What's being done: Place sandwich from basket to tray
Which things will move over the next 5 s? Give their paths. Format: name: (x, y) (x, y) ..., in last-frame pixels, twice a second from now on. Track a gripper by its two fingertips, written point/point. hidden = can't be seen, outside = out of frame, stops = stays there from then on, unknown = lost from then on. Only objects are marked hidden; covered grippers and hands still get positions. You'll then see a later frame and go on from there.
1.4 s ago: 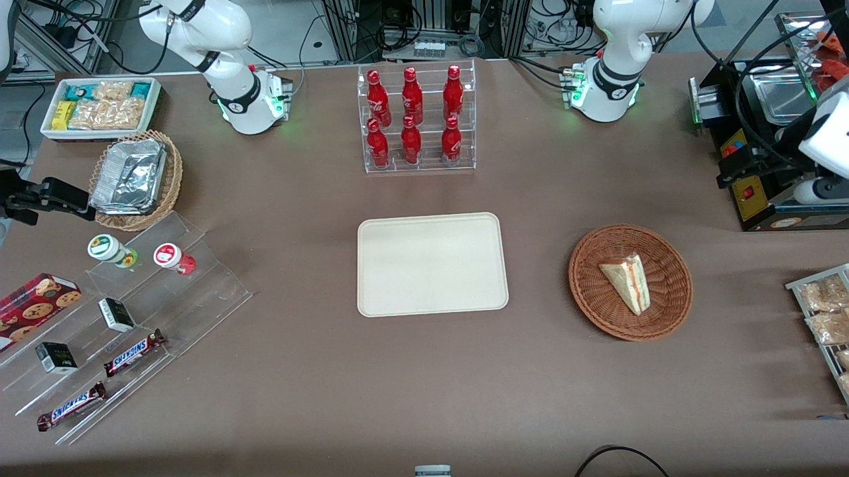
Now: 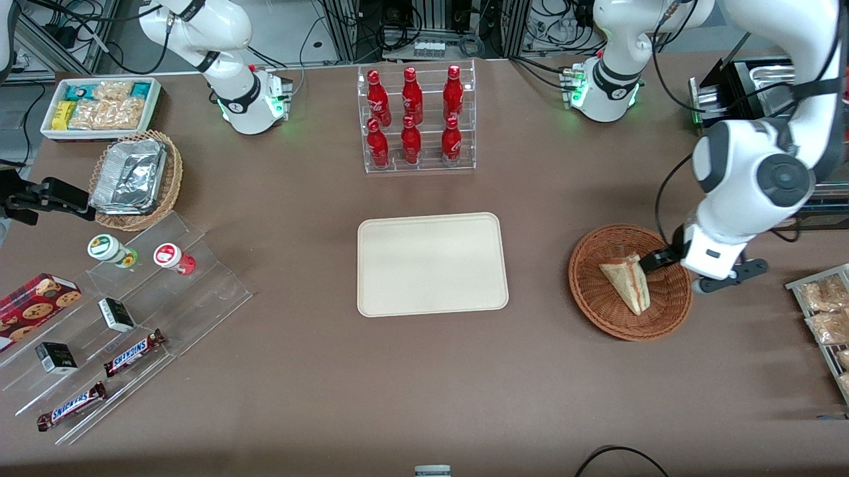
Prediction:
wrapped triangular sandwich: (627, 282) (627, 282) (627, 282) (631, 283) (619, 282) (560, 278) (481, 271) (442, 262) (432, 258) stops
gripper: (647, 270)/(684, 256) (619, 274)/(652, 260) (616, 277)/(648, 263) (623, 273)/(635, 268) (634, 267)/(640, 265) (556, 259)/(563, 258) (470, 254)/(476, 253) (438, 245)/(443, 245) (430, 240)/(435, 240) (425, 242)/(437, 242) (429, 240)/(469, 236)

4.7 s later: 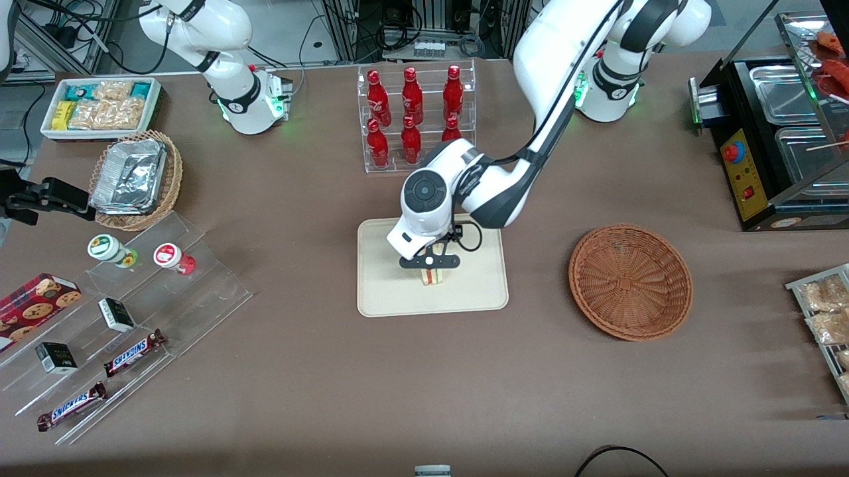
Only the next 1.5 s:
gripper: (420, 243)/(444, 242) (476, 230)/(520, 221) (604, 216)/(652, 202) (673, 182)/(724, 173)

